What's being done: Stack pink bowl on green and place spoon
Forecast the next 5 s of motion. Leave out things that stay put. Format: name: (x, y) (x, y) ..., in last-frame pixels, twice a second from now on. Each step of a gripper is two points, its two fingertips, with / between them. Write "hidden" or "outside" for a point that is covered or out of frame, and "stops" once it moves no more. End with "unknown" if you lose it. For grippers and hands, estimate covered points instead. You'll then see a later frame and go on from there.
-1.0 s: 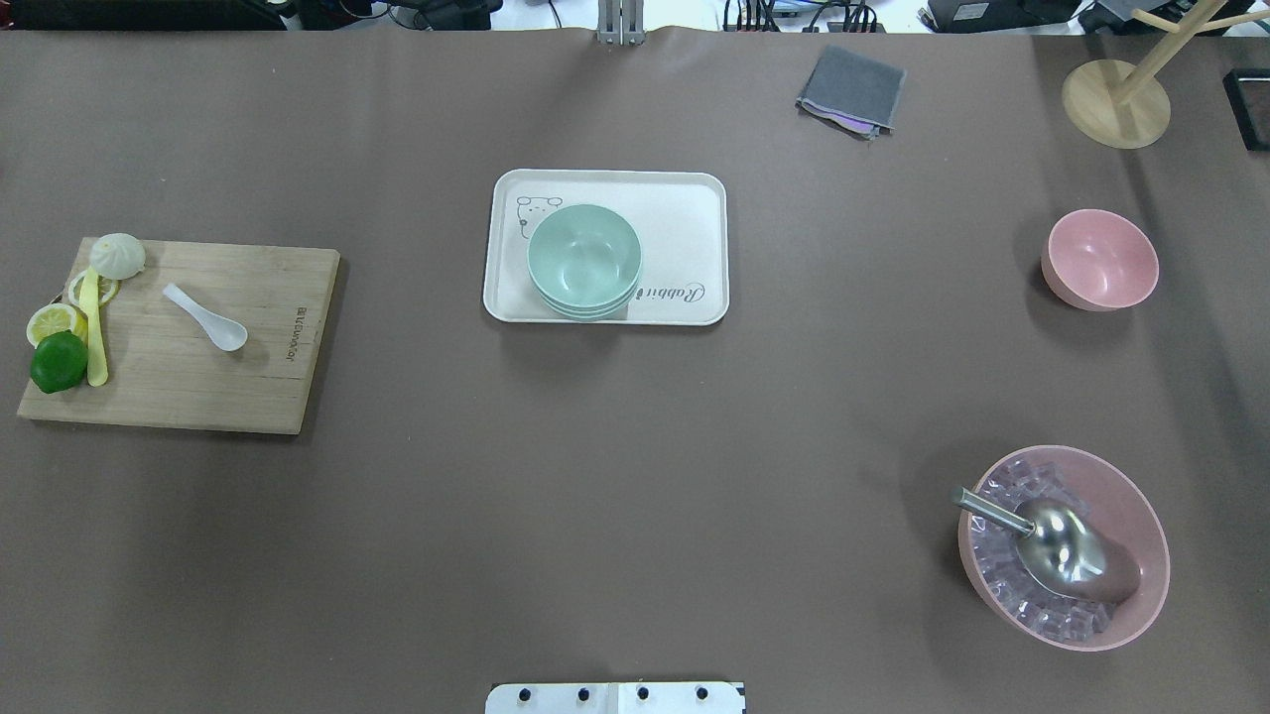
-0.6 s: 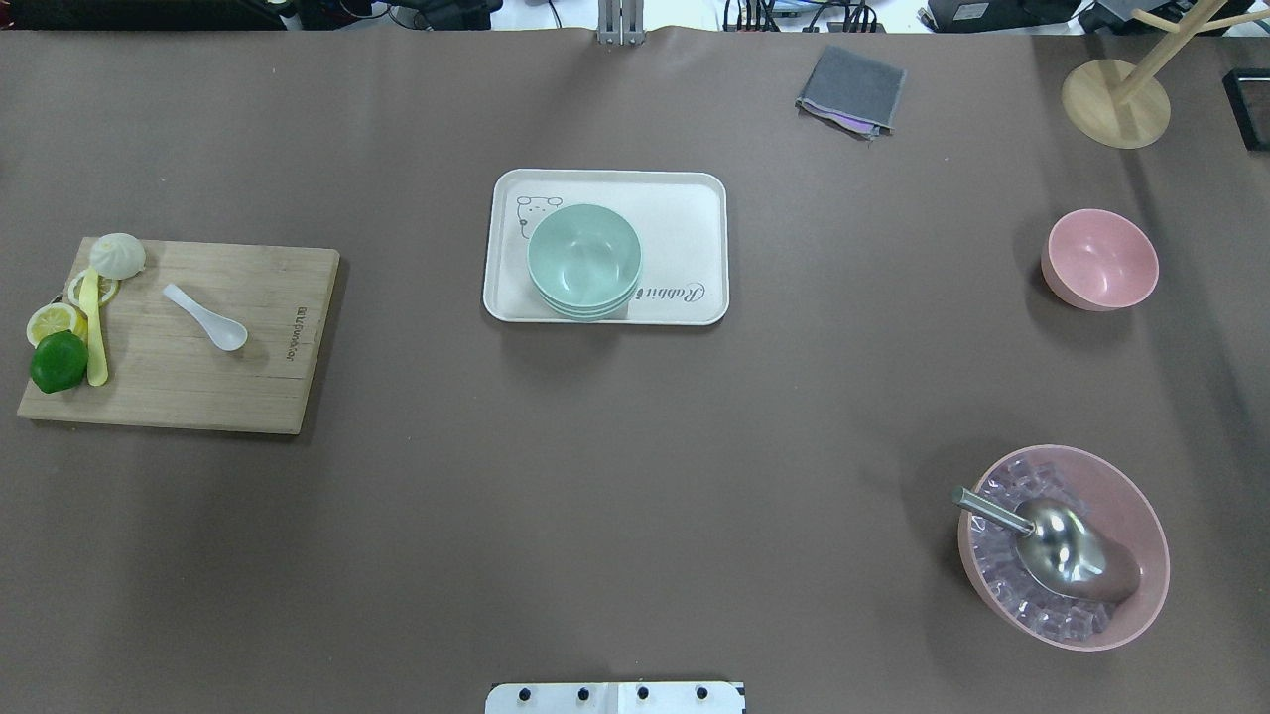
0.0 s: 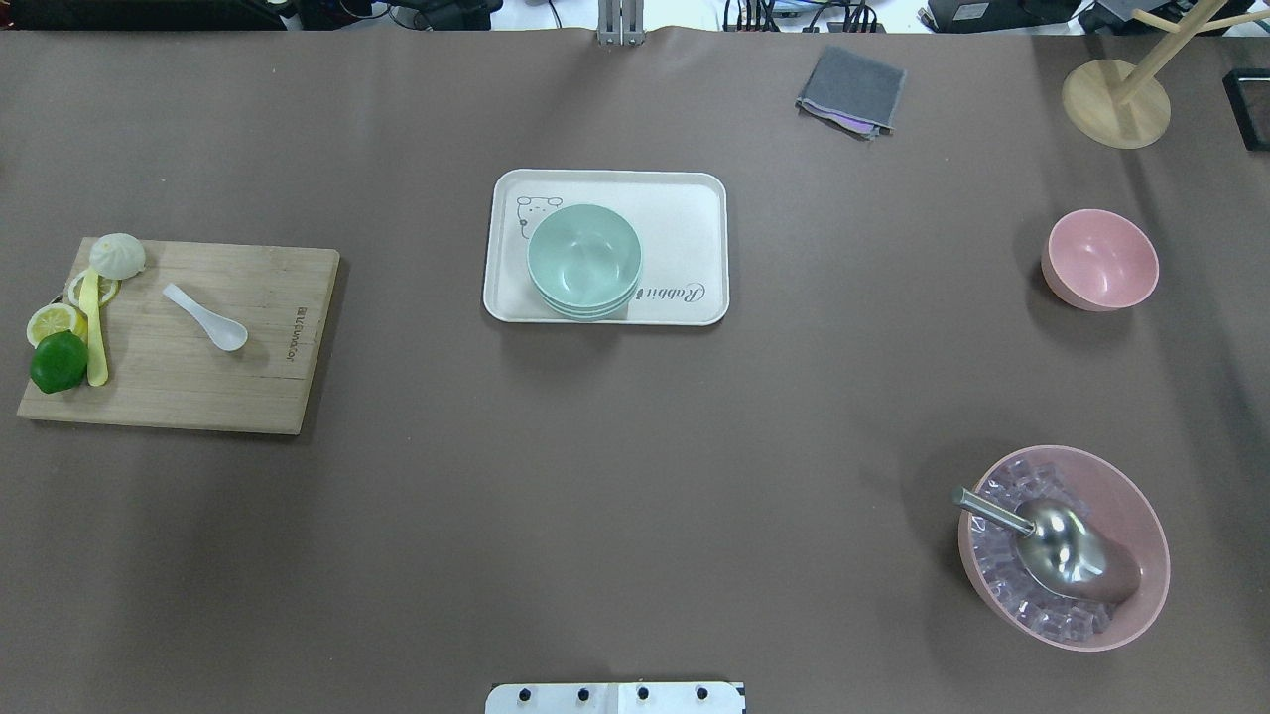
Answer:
small pink bowl: (1099, 260) (1099, 260) (1099, 260) (1099, 260) (1099, 260) (1063, 238) (930, 227) (761, 223) (592, 219) (568, 223) (585, 251)
robot's left gripper: outside outside outside outside outside outside outside/(4, 214) (64, 244)/(142, 222) (102, 258)/(179, 237) (135, 279)/(209, 257) (164, 304)/(223, 284)
robot's right gripper: outside outside (1206, 257)/(1263, 243) (1117, 268)/(1173, 259) (1112, 278)/(1166, 270) (1106, 256)/(1113, 256) (929, 205)/(932, 206) (692, 229)/(695, 231) (633, 246)/(637, 248) (616, 248)/(621, 251) (594, 229)/(649, 260)

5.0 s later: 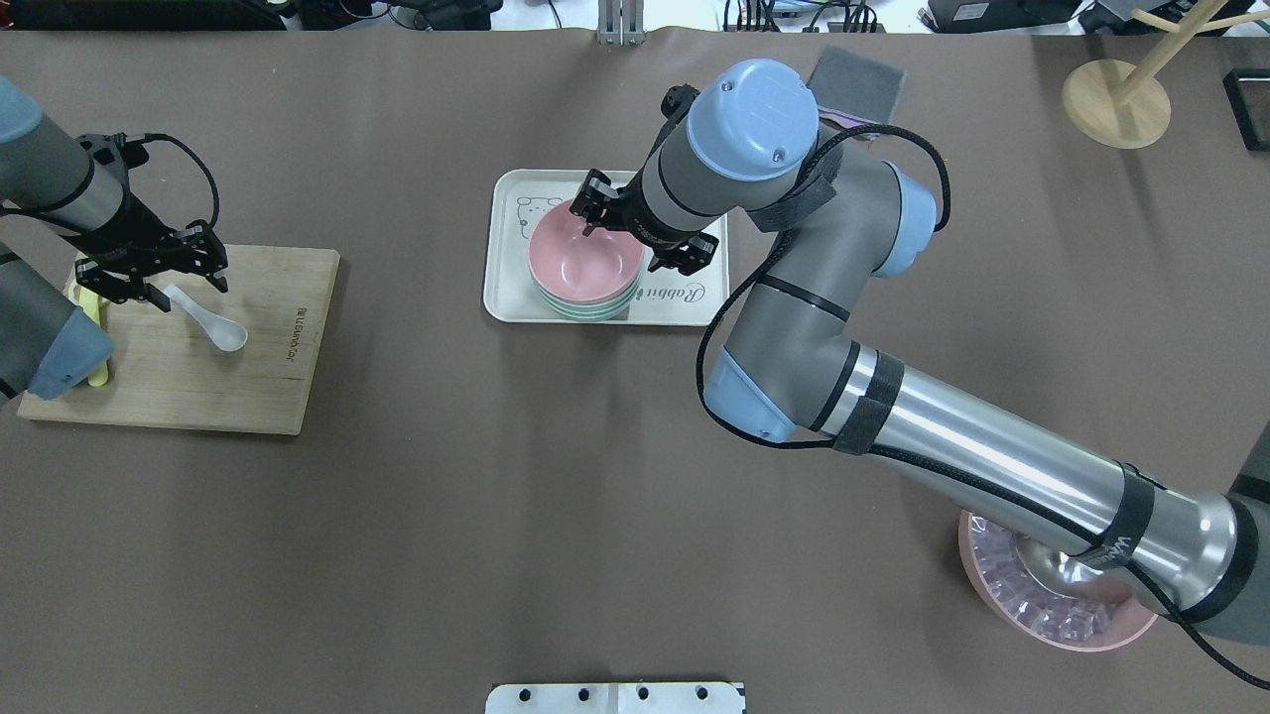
white ceramic spoon: (210, 321) (216, 318) (279, 285) (349, 249) (432, 240) (521, 245) (571, 248) stops
robot's left gripper: (165, 305)/(223, 285) (186, 310)/(218, 298) (231, 289)/(236, 287) (379, 210)/(384, 207) (526, 195)/(533, 191) (473, 214)/(527, 184) (223, 218)/(293, 205) outside outside outside outside
robot's right gripper: (593, 229)/(650, 260) (609, 217)/(677, 255) (698, 197)/(764, 238) (924, 183)/(990, 214) (1025, 210)/(1092, 230) (1051, 203)/(1119, 222) (1142, 194)/(1212, 203) (1226, 210)/outside (1259, 225)/outside (1261, 210)/outside (1264, 207)/outside

